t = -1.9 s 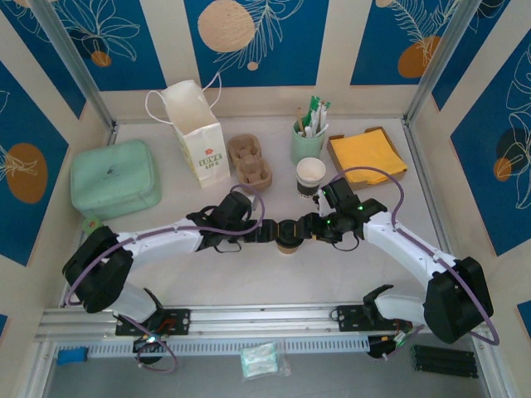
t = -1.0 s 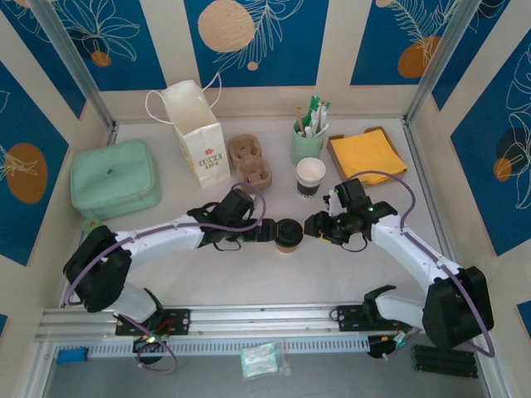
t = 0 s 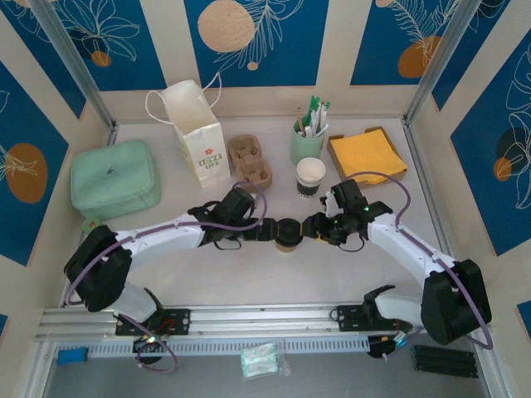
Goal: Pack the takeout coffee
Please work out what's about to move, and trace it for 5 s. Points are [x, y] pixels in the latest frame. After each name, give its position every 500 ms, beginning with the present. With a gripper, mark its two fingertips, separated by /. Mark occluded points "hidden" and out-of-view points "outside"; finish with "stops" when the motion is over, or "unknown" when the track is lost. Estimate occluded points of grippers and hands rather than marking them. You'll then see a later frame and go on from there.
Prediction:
brown coffee cup with black lid: [288, 235] [286, 236] [285, 236] [285, 236] [285, 236] [285, 236] [288, 233] [310, 216] [341, 203] [354, 204] [354, 206]
robot's left gripper: [247, 231]/[274, 231] [251, 219]/[277, 220] [219, 201]/[246, 197] [211, 207]/[237, 202] [211, 208]/[237, 202] [211, 208]/[237, 202] [212, 208]/[237, 203] [223, 203]/[249, 198] [271, 205]/[297, 207] [282, 209]/[307, 211] [283, 209]/[308, 210]
robot's right gripper: [304, 234]/[316, 237] [299, 220]/[314, 222] [279, 229]/[303, 222] [277, 233]/[302, 223] [276, 233]/[300, 224] [276, 235]/[298, 226] [277, 234]/[296, 226] [304, 212]/[325, 209] [336, 197]/[357, 199] [349, 196]/[369, 201] [346, 199]/[369, 204]

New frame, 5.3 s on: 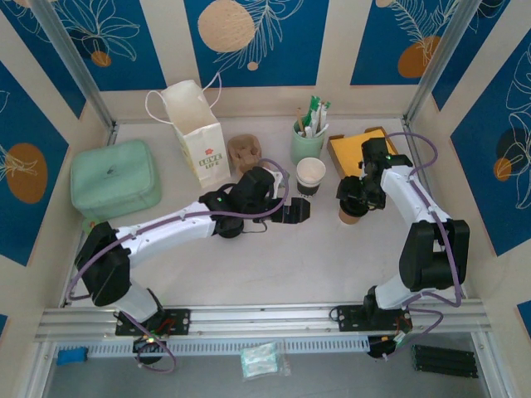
black plastic lid: [229, 224] [229, 224] [229, 224] [229, 224] [229, 224] [229, 224] [229, 224] [229, 223] [246, 222] [266, 221] [299, 228]
robot's left gripper: [283, 209]/[308, 211] [283, 209]/[308, 211] [284, 208]/[309, 210] [274, 199]/[301, 204] [240, 185]/[268, 187] [207, 201]/[236, 199] [201, 234]/[229, 230] [210, 232]/[236, 229] [223, 223]/[248, 220] [255, 216]/[279, 216] [290, 216]/[315, 216]
robot's right gripper: [345, 199]/[370, 204] [344, 197]/[370, 204] [346, 182]/[376, 190] [347, 164]/[376, 177] [337, 156]/[360, 170] [290, 191]/[308, 198] [278, 201]/[298, 206] [284, 201]/[304, 206] [298, 197]/[318, 204] [307, 198]/[326, 206] [312, 195]/[331, 204]

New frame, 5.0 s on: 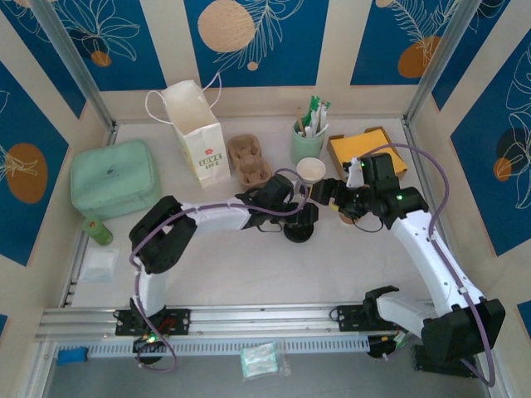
robot's left gripper: [291, 216]/[315, 216] [286, 208]/[311, 210] [229, 191]/[255, 188] [231, 192]/[247, 183] [234, 189]/[244, 181] [239, 183]/[246, 178] [241, 183]/[246, 179] [241, 183]/[246, 179] stops
robot's right gripper: [313, 195]/[331, 204] [312, 194]/[330, 203] [284, 194]/[302, 201] [271, 188]/[288, 195] [272, 187]/[289, 193] [275, 184]/[292, 191] stops

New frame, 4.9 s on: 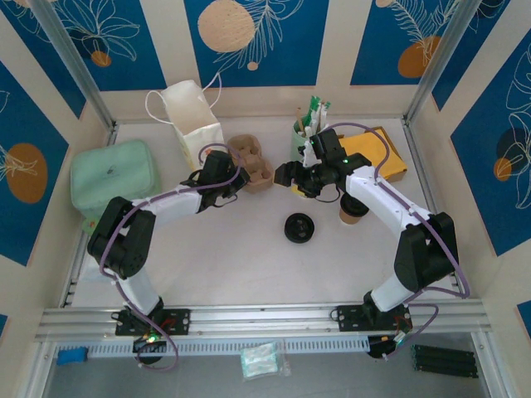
brown pulp cup carrier: [251, 163] [253, 161] [254, 162] [255, 164] [256, 161] [260, 157] [260, 167] [254, 181] stops
brown pulp cup carrier: [251, 165] [253, 163] [253, 165] [252, 167] [249, 169] [243, 172] stops
robot's left gripper: [243, 180]/[247, 177] [246, 177]/[246, 177] [250, 172]/[250, 171] [249, 170]/[250, 170] [250, 173]/[250, 173] [251, 165]/[252, 165] [246, 179]/[246, 179] [239, 202]/[239, 202] stops
robot's right gripper: [277, 182]/[293, 189] [277, 182]/[293, 189] [277, 182]/[293, 189] [277, 182]/[293, 189] [274, 183]/[291, 189] [272, 179]/[289, 185] [274, 179]/[291, 184] [259, 184]/[274, 188] [251, 187]/[264, 189] stops

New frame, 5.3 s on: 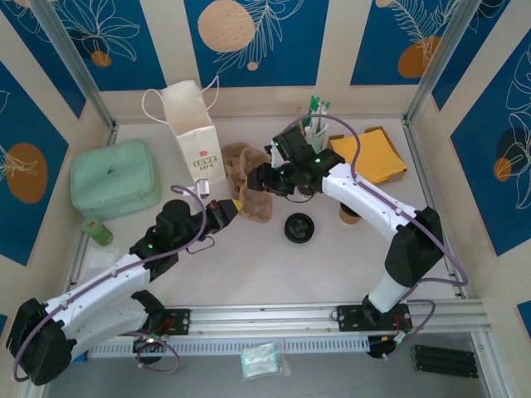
brown pulp cup carrier: [255, 184] [255, 184] [255, 183] [256, 182] [268, 170] [283, 165] [290, 168] [292, 170] [295, 173] [293, 174] [290, 175]
brown pulp cup carrier: [242, 172] [242, 172] [242, 172] [242, 172] [242, 172] [242, 172] [244, 167] [247, 159] [251, 152] stops
robot's left gripper: [240, 204]/[241, 204] [241, 203]/[241, 203] [241, 203]/[241, 203] [240, 204]/[243, 201] [231, 204]/[242, 197] [220, 207]/[239, 196] [235, 197]/[257, 189] [252, 173]/[273, 168] [244, 153]/[266, 151] [203, 101]/[232, 102] [211, 99]/[232, 100]
robot's right gripper: [250, 186]/[263, 189] [251, 187]/[262, 189] [251, 187]/[260, 189] [252, 185]/[261, 188] [263, 174]/[272, 177] [282, 165]/[290, 168] [289, 176]/[297, 179] [291, 177]/[300, 180] [294, 177]/[302, 180] [287, 178]/[296, 180] [288, 178]/[296, 180]

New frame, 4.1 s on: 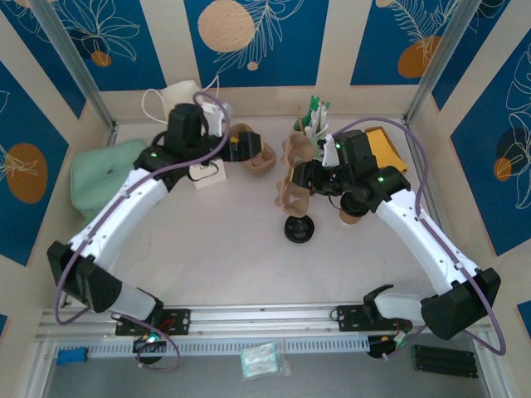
brown pulp cup carrier: [295, 173] [292, 174] [290, 175] [293, 174] [295, 172] [299, 170] [304, 167] [308, 164] [312, 162] [304, 144] [266, 130]
white paper bag: [194, 134] [194, 134] [194, 134] [194, 134] [195, 143] [205, 167] [228, 188] [241, 193] [245, 190] stops
robot's left gripper: [237, 142]/[261, 142] [204, 101]/[232, 102] [210, 99]/[231, 100] [214, 99]/[223, 100] [218, 113]/[219, 113] [231, 140]/[231, 140] [252, 157]/[252, 157] [267, 158]/[270, 158] [264, 148]/[282, 150] [225, 133]/[249, 137] [177, 147]/[203, 144]
robot's right gripper: [294, 177]/[302, 180] [287, 178]/[295, 180] [288, 178]/[297, 180] [290, 178]/[299, 181] [294, 175]/[302, 178] [295, 173]/[304, 176] [301, 170]/[310, 173] [304, 168]/[312, 172] [309, 168]/[317, 171] [305, 145]/[314, 147] [263, 136]/[273, 136]

